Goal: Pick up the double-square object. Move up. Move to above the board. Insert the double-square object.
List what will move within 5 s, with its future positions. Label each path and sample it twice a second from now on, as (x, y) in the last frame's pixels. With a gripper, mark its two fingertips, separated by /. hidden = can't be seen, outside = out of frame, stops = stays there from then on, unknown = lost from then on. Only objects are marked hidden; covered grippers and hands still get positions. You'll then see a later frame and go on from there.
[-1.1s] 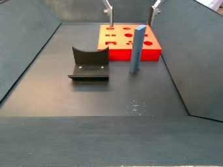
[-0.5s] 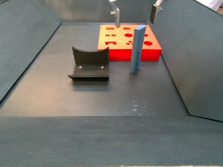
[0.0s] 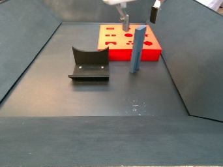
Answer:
blue double-square peg: (138, 49) (138, 49) (138, 48) (139, 47) (139, 45) (140, 38) (143, 22) (141, 8) (134, 1) hidden (125, 1)
gripper: (128, 30)/(151, 23) (134, 37)/(150, 27) (132, 43)/(146, 33) (136, 39)/(142, 35) (136, 38)/(142, 34) (137, 31)/(144, 26) (141, 10)/(148, 7) outside outside outside outside

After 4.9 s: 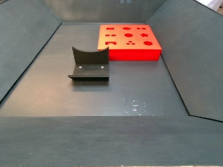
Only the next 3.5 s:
blue double-square peg: (125, 0) (121, 1) (116, 5) (111, 8) (108, 11) (109, 14) (111, 16) (113, 20)
gripper: outside outside (114, 0)/(124, 0) outside (102, 1)/(112, 1) (104, 4)/(114, 4) (105, 4)/(115, 3) (109, 12)/(119, 11)

